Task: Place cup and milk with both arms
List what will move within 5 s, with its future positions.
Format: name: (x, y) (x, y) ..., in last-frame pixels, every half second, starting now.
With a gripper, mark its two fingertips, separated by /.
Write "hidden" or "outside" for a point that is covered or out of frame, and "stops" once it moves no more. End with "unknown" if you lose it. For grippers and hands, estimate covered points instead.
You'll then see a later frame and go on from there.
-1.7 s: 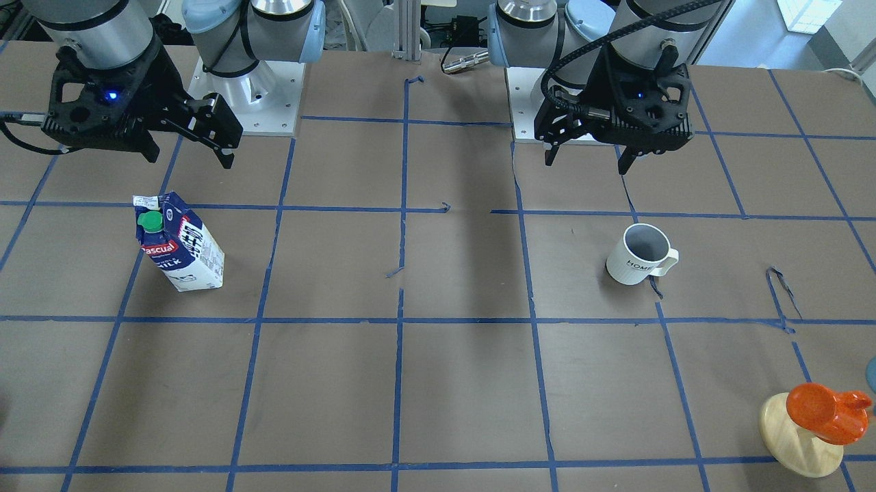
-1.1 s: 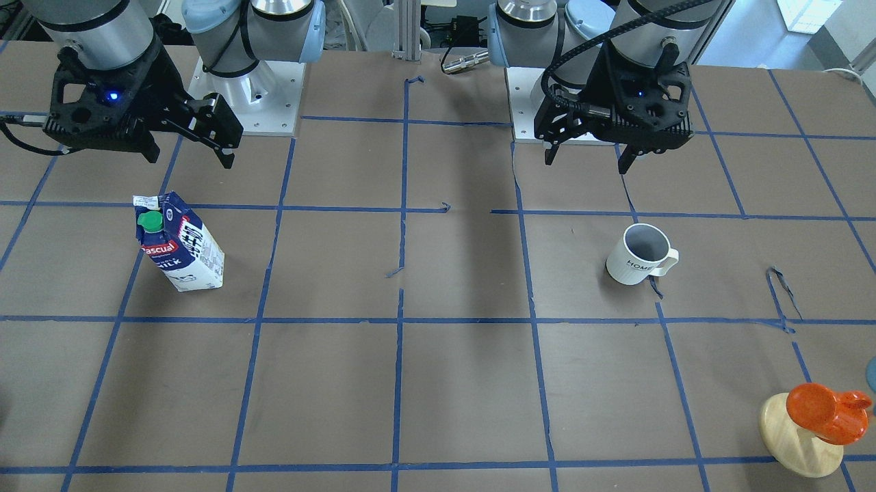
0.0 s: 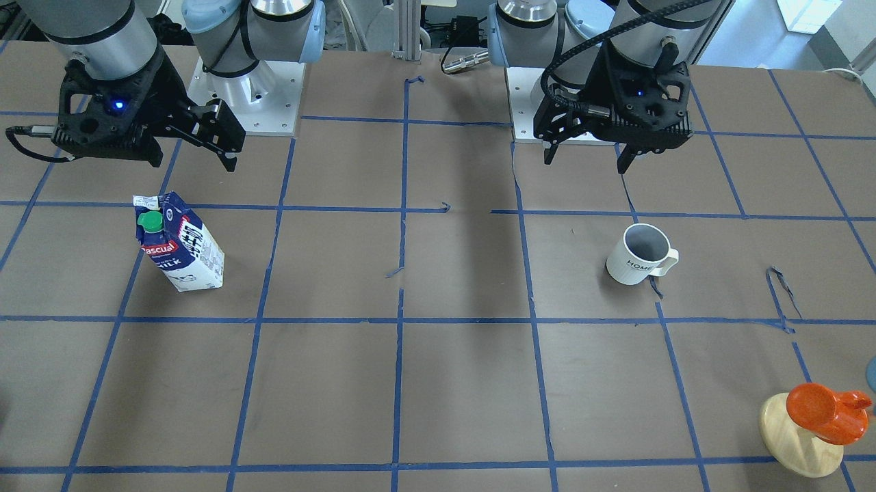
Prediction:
robot's left gripper: (617, 170)/(551, 160) (618, 169)/(551, 160) (617, 170)/(551, 161) (616, 170)/(550, 161) (615, 171)/(550, 162) (612, 172)/(549, 163) (633, 205)/(580, 195) (656, 230)/(609, 216) (646, 236)/(607, 224) (631, 236)/(612, 230) (626, 240)/(624, 239)
robot's right gripper: (230, 163)/(161, 159) (231, 163)/(164, 158) (213, 176)/(144, 169) (168, 196)/(94, 189) (174, 214)/(107, 212) (177, 213)/(114, 213) (186, 215)/(129, 216) (186, 214)/(132, 216) (179, 214)/(141, 215) (171, 215)/(145, 216) (163, 217)/(137, 218)

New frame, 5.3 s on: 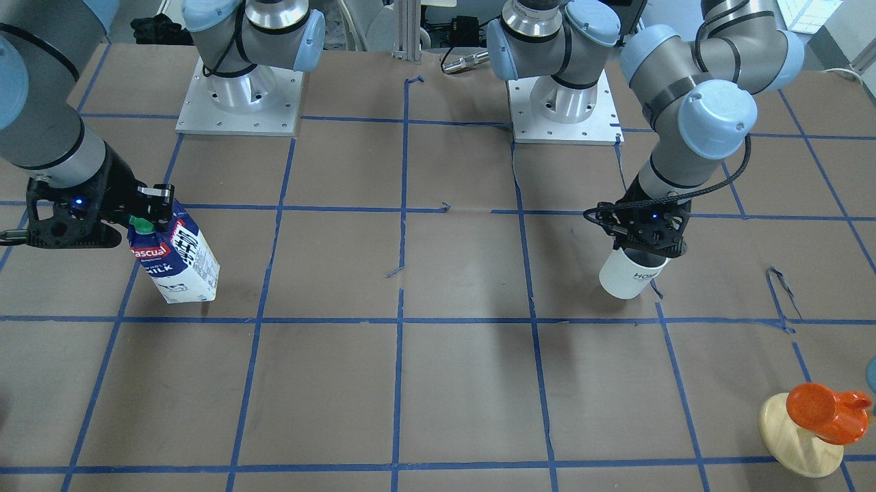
blue and white milk carton: (174, 251) (197, 254) (222, 254) (248, 252) (275, 248) (303, 242) (317, 241) (331, 240) (341, 239) stops
white mug: (632, 269) (527, 265) (460, 259) (423, 250) (396, 243) stops
robot's left gripper: (614, 247)/(612, 246) (515, 244)/(513, 244) (413, 228)/(411, 228) (386, 222)/(384, 222) (393, 219)/(368, 212) (441, 205)/(385, 192) (512, 164)/(451, 154) (586, 161)/(523, 153) (623, 186)/(555, 181) stops
robot's right gripper: (166, 219)/(139, 219) (185, 222)/(159, 221) (219, 224)/(194, 222) (245, 222)/(220, 219) (267, 217)/(243, 214) (299, 208)/(276, 206) (322, 203)/(299, 201) (337, 204)/(315, 202) (342, 210)/(319, 208) (352, 220)/(298, 214) (299, 219)/(237, 210)

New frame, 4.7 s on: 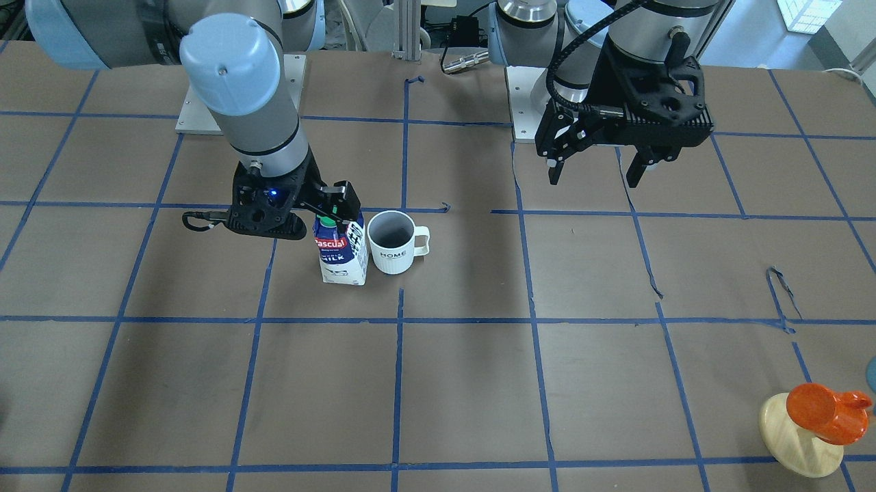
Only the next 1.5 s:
robot's right gripper: (337, 221)/(280, 215) (272, 213)/(208, 200) (237, 190)/(172, 174) (236, 169)/(170, 155)

